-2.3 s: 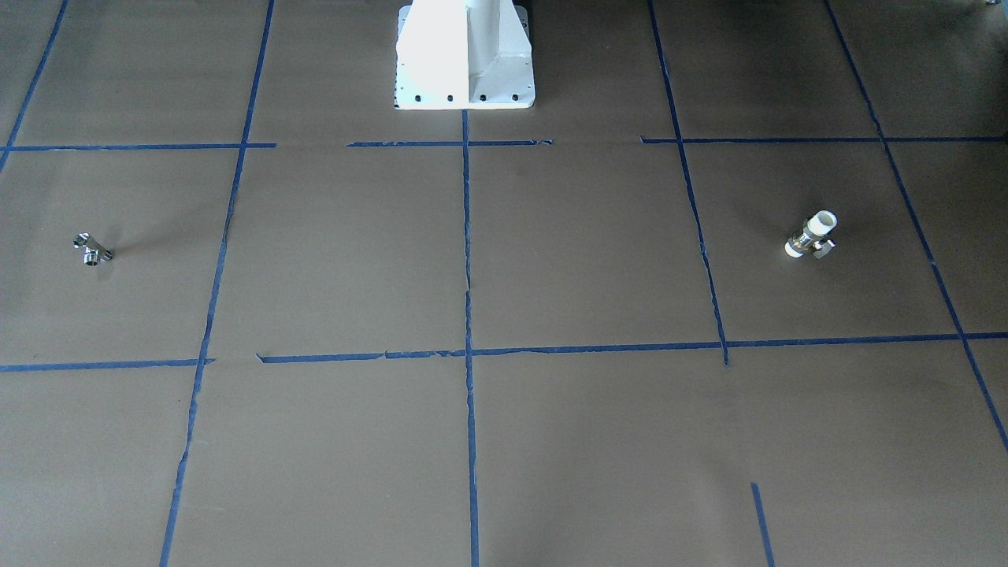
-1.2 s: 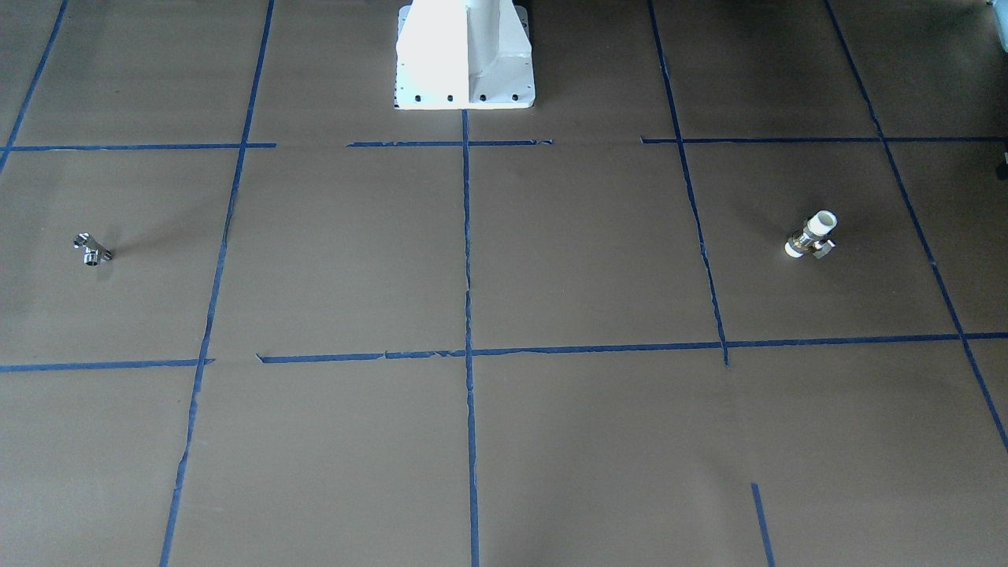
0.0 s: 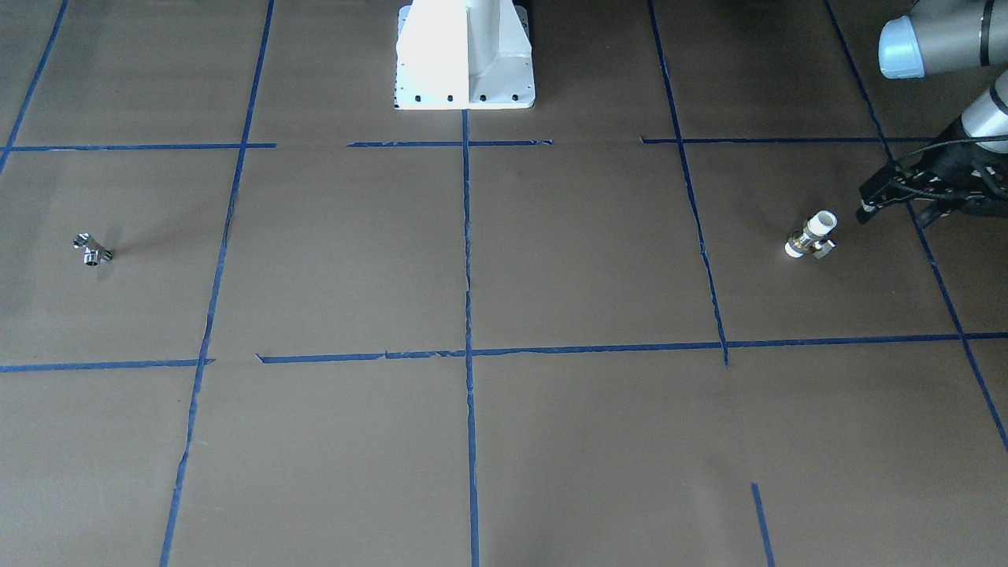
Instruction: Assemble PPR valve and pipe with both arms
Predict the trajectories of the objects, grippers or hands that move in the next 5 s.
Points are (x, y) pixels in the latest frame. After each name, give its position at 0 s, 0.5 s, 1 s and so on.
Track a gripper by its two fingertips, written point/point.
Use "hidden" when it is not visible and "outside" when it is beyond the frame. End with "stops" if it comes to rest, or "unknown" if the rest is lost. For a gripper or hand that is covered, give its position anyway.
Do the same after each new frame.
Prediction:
white PPR valve: (811, 235) (811, 235) (811, 235) (811, 234) (811, 233) (757, 217) (676, 192) (545, 221) (494, 234) (483, 240) (473, 247)
robot's left gripper: (909, 227)/(853, 223) (863, 228)/(810, 226) (851, 224)/(799, 220) (839, 225)/(803, 223) (830, 224)/(811, 223) (811, 209)/(791, 209) (686, 179)/(664, 180) (542, 200)/(519, 203) (486, 241)/(464, 243) stops

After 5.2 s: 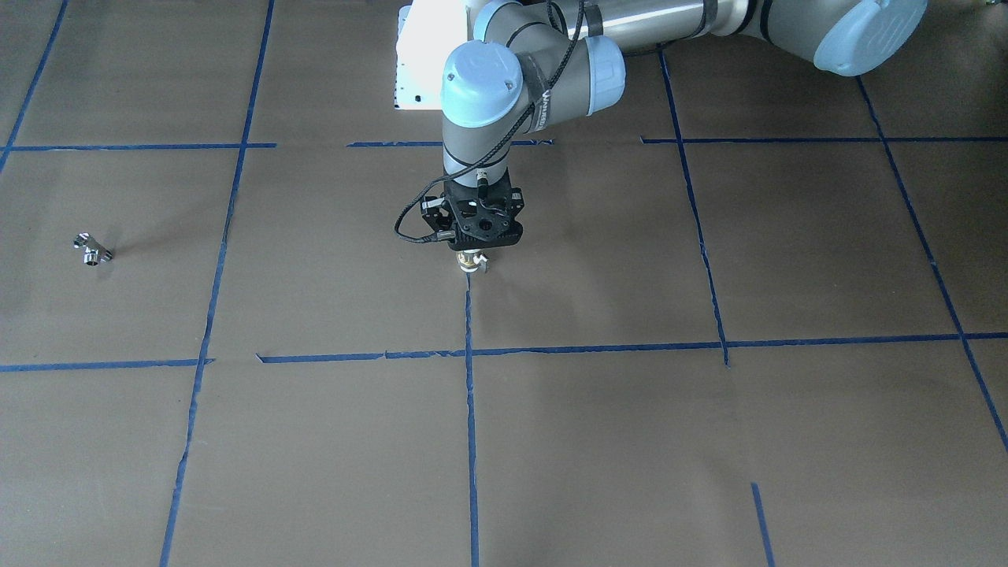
robot's left gripper: (481, 239)/(457, 242) (490, 239)/(451, 243) (511, 232)/(453, 236) (626, 232)/(568, 227) (847, 249)/(784, 234) outside/(991, 210) outside outside outside stops
robot's right gripper: outside outside outside outside outside outside outside (14, 246)/outside (86, 244)/(26, 252) (104, 243)/(48, 251) (108, 244)/(60, 252)

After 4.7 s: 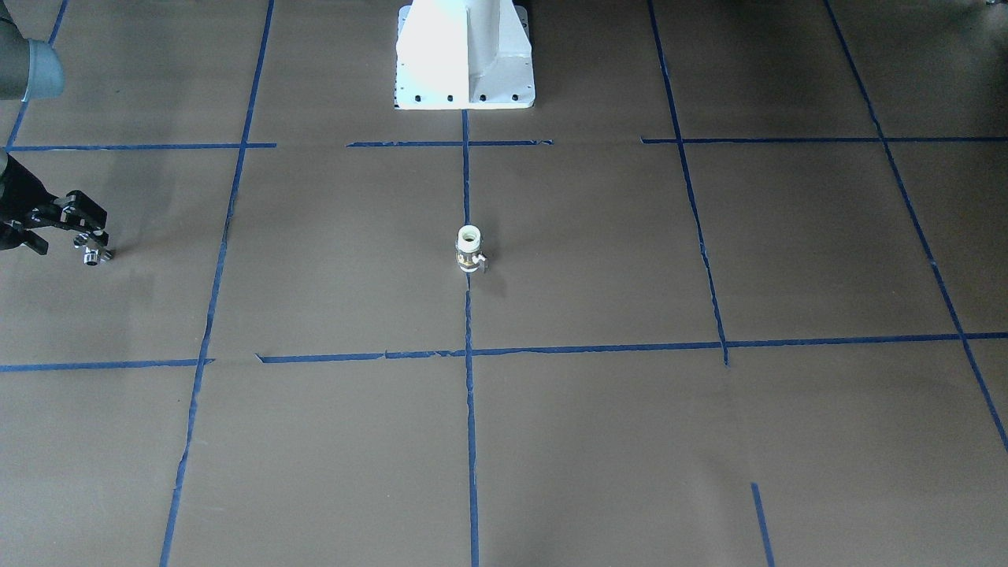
chrome pipe fitting: (91, 249) (91, 249) (106, 247) (148, 243) (191, 238) (283, 235) (375, 232) (468, 228) stops
robot's right gripper: (106, 243)/(53, 252) (104, 246)/(69, 252) (98, 246)/(79, 249) (118, 238)/(98, 241) (201, 235)/(181, 233) (341, 217)/(324, 209) (456, 233)/(441, 222) (479, 230)/(465, 218) stops

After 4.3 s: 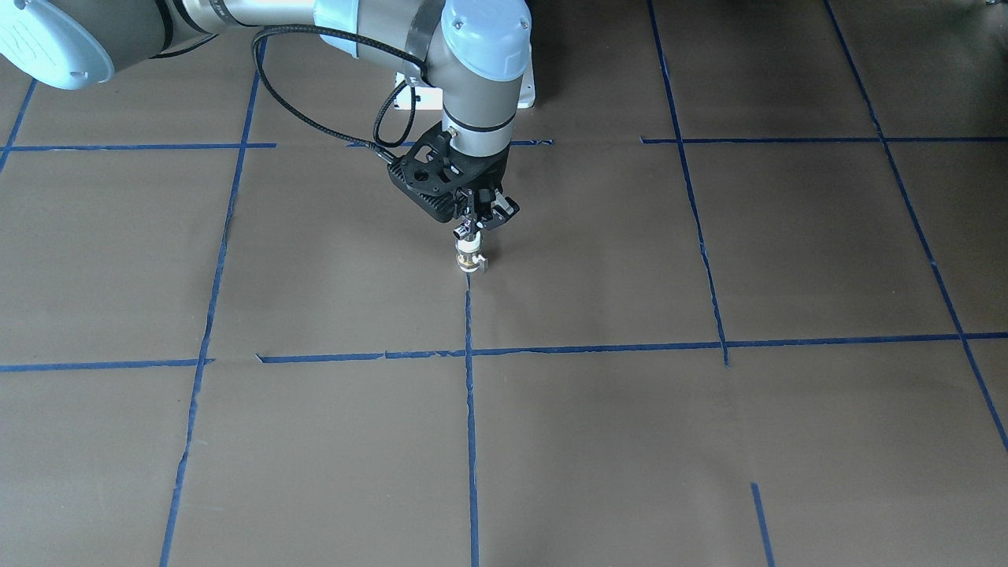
robot's right gripper: (476, 224)/(462, 213) (477, 224)/(462, 212) (475, 224)/(461, 212) (475, 224)/(460, 212) (473, 226)/(458, 215) (472, 226)/(457, 215) (480, 230)/(449, 207) (487, 233)/(437, 203) (411, 266)/(351, 243) (206, 298)/(131, 288) outside

